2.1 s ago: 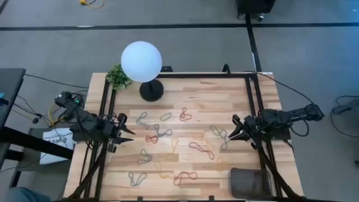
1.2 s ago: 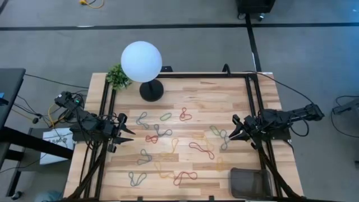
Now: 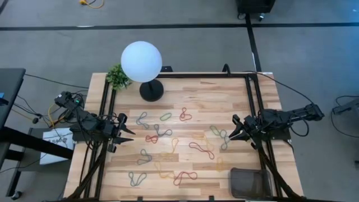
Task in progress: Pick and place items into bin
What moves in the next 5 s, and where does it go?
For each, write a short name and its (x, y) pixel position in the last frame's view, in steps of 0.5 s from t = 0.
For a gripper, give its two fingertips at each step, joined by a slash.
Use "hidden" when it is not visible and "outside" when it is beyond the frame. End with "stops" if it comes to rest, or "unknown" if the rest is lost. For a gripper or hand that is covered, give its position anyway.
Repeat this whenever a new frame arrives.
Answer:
robot's left gripper: (135, 135)/(134, 140) (135, 135)/(134, 140) (135, 135)/(134, 140) (135, 135)/(134, 140) (135, 135)/(134, 140) (135, 135)/(134, 140) (134, 134)/(133, 139) (133, 132)/(132, 137) (132, 118)/(131, 123) (131, 118)/(130, 123) (131, 120)/(130, 125)
robot's right gripper: (230, 140)/(229, 138) (230, 140)/(229, 138) (230, 140)/(229, 138) (230, 140)/(229, 138) (230, 140)/(229, 138) (230, 140)/(229, 138) (230, 140)/(229, 138) (230, 140)/(229, 138) (232, 130)/(231, 128) (224, 125)/(223, 124) (218, 123)/(218, 121)

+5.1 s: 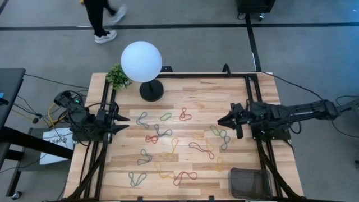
blue rubber band: (225, 140) (225, 140) (225, 140) (225, 140) (225, 140) hidden hidden hidden hidden (248, 191) (248, 191)
robot's left gripper: (131, 121)/(130, 126) (131, 115)/(131, 121) (139, 124)/(139, 129) stops
robot's right gripper: (217, 124)/(217, 122) (220, 133)/(221, 131) (227, 138)/(228, 136) (228, 137)/(229, 136) (228, 138)/(229, 137) (226, 143)/(226, 143) (235, 162)/(235, 162) (253, 181)/(253, 181) (255, 191)/(256, 191) (241, 186)/(243, 185) (214, 163)/(216, 161)

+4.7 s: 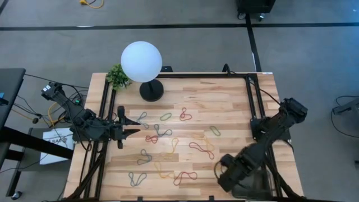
blue rubber band: (162, 131) (162, 131) (162, 131) (162, 131) (162, 131) (164, 132) (179, 140) (213, 151) hidden (236, 181) hidden
robot's right gripper: (232, 182)/(234, 180) (196, 141)/(197, 139) (164, 134)/(164, 132) (164, 135)/(165, 133) (167, 135)/(167, 133) (168, 136)/(168, 135) (181, 140)/(181, 140) (221, 161)/(221, 161) (247, 192)/(247, 192) (252, 194)/(252, 194) (239, 184)/(239, 184)

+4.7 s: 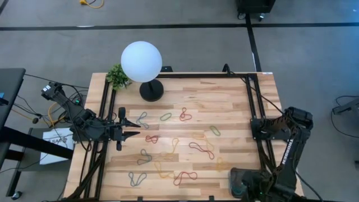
robot's left gripper: (141, 127)/(140, 132) (141, 127)/(140, 132) (141, 127)/(140, 132) (141, 127)/(140, 132) (140, 134)/(139, 139) (141, 134)/(139, 139) (140, 115)/(141, 120) (135, 107)/(138, 110) (137, 112)/(139, 116) (142, 117)/(144, 120) (141, 114)/(143, 117)
robot's right gripper: (247, 189)/(247, 189) (238, 183)/(238, 183) (240, 176)/(241, 175) (234, 172)/(235, 170) (217, 170)/(219, 168) (201, 149)/(202, 147) (200, 134)/(200, 132) (199, 134)/(199, 132) stops

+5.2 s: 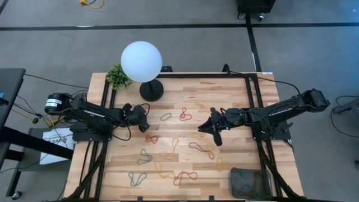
blue rubber band: hidden hidden hidden (168, 129) (168, 131) (169, 132) (170, 134) (171, 134) (174, 133) (181, 134) (188, 136)
robot's left gripper: (141, 114)/(143, 117) (141, 115)/(143, 118) (154, 120)/(154, 120) (171, 126)/(171, 126) (171, 129)/(171, 129) (171, 130)/(171, 130) (173, 131)/(173, 131) (172, 129)/(172, 129) (170, 125)/(170, 126) (167, 126)/(169, 129) (159, 123)/(161, 126)
robot's right gripper: (198, 130)/(198, 128) (197, 127)/(197, 126) (192, 128)/(192, 126) (180, 128)/(180, 125) (173, 129)/(173, 124) (173, 132)/(173, 127) (173, 131)/(173, 127) (173, 130)/(173, 128) (173, 129)/(173, 129) (176, 125)/(176, 125) (202, 138)/(202, 138)

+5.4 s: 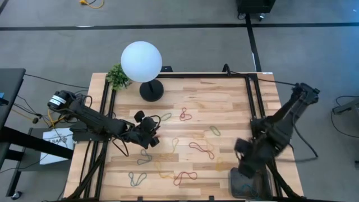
blue rubber band: (240, 177) hidden hidden hidden hidden (233, 180) stops
robot's left gripper: (158, 123)/(159, 126) (157, 120)/(158, 122) (157, 121)/(158, 124) (155, 122)/(156, 125) (147, 147)/(147, 150) (147, 153)/(146, 156) (148, 155)/(147, 156) (161, 143)/(161, 143) (167, 135)/(167, 135) (167, 134)/(167, 134) (165, 133)/(165, 135)
robot's right gripper: (241, 166)/(241, 166) (244, 181)/(244, 180) (236, 194)/(238, 192) (224, 192)/(225, 190) (200, 162)/(201, 159) (187, 144)/(189, 141) (184, 149)/(185, 147) (173, 145)/(174, 141) (165, 142)/(167, 135) (165, 137)/(165, 135) (165, 140)/(165, 140)

